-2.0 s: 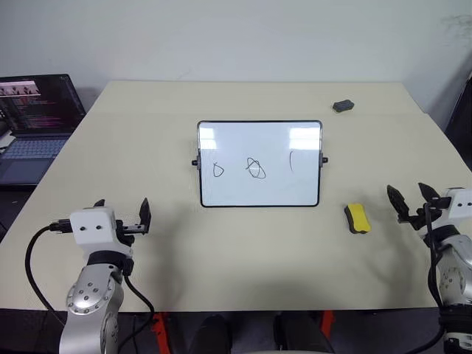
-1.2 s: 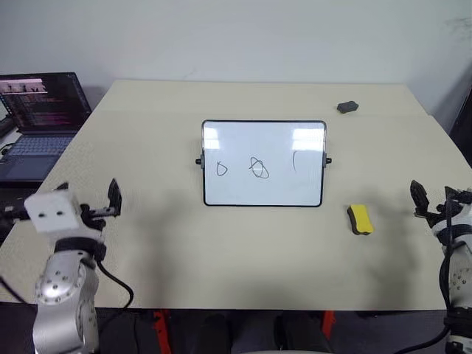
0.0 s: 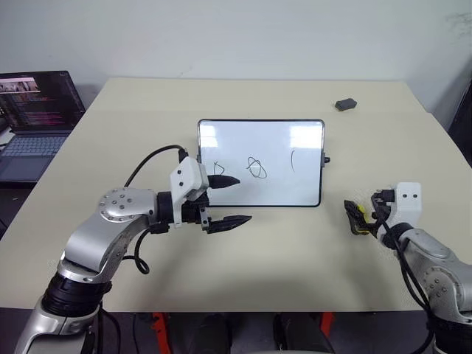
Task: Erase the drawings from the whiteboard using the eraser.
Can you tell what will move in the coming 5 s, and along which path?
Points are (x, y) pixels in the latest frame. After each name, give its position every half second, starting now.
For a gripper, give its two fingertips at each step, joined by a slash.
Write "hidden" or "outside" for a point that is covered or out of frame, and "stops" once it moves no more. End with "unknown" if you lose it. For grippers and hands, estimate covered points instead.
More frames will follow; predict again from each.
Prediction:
yellow and black eraser: (358, 219) (358, 219) (358, 219) (360, 210) (362, 199) (356, 157) (304, 135) (295, 160) (294, 170) (293, 179) (291, 187)
left gripper: (240, 181)/(252, 217) (241, 183)/(253, 218) (240, 184)/(251, 219) (234, 181)/(248, 213) (227, 175)/(244, 206) (224, 169)/(244, 197) (223, 169)/(244, 195) (223, 166)/(244, 193) (223, 168)/(245, 193) stops
right gripper: (344, 200)/(375, 195) (341, 206)/(371, 202) (340, 209)/(369, 206) (344, 201)/(370, 199) (349, 189)/(371, 189) (342, 148)/(364, 150) (292, 128)/(312, 126) (284, 158)/(301, 152) (282, 168)/(299, 162) (280, 179)/(297, 172) (278, 187)/(295, 180)

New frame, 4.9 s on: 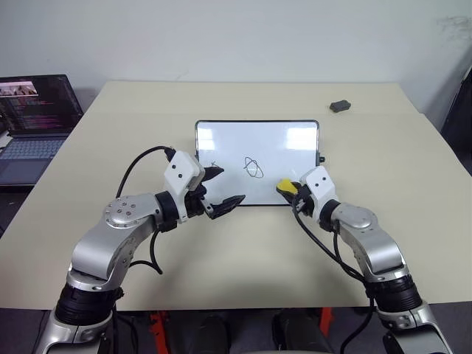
yellow and black eraser: (289, 189) (298, 179) (299, 181) (299, 197) (294, 177) (270, 150) (259, 173) (259, 146) (254, 171) (264, 147) (263, 176)
left gripper: (224, 170)/(246, 195) (224, 171)/(245, 196) (219, 172)/(242, 196) (204, 181)/(228, 202) (191, 187)/(216, 205) (190, 185)/(215, 204) (195, 183)/(221, 202) stops
right gripper: (277, 189)/(293, 182) (285, 178)/(302, 171) (285, 179)/(303, 172) (282, 195)/(299, 188) (277, 174)/(295, 167) (256, 148)/(272, 141) (247, 175)/(259, 164) (246, 145)/(261, 136) (243, 174)/(254, 162) (252, 148)/(265, 137) (252, 179)/(261, 167)

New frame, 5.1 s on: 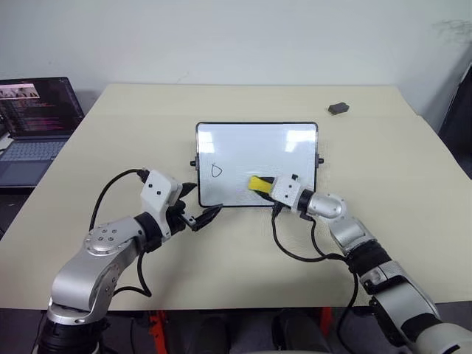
yellow and black eraser: (262, 186) (279, 192) (299, 196) (271, 184) (243, 171) (222, 175) (219, 144) (217, 162) (221, 168) (227, 173) (257, 139)
left gripper: (198, 184)/(223, 204) (197, 187)/(223, 206) (196, 190)/(222, 207) (186, 190)/(213, 206) (176, 190)/(204, 205) (172, 188)/(200, 204) (177, 187)/(205, 204) (180, 188)/(207, 204) (181, 187)/(207, 204) (181, 187)/(208, 204) (187, 179)/(213, 197)
right gripper: (251, 189)/(260, 177) (265, 192)/(278, 183) (282, 192)/(300, 187) (257, 183)/(271, 175) (233, 174)/(242, 162) (213, 180)/(221, 166) (209, 149)/(218, 134) (209, 168)/(215, 154) (213, 173)/(219, 159) (219, 178)/(224, 164) (245, 140)/(260, 130)

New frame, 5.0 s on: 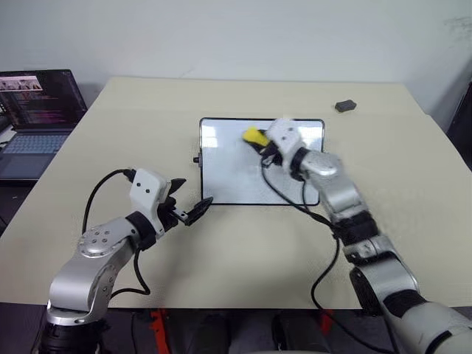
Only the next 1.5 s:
yellow and black eraser: (257, 139) (343, 175) (358, 204) (359, 211)
left gripper: (187, 179)/(213, 197) (230, 165)/(251, 192) (278, 192)/(284, 229) (285, 197)/(289, 235)
right gripper: (245, 140)/(260, 130) (329, 170)/(348, 167) (346, 197)/(365, 193) (345, 201)/(369, 197)

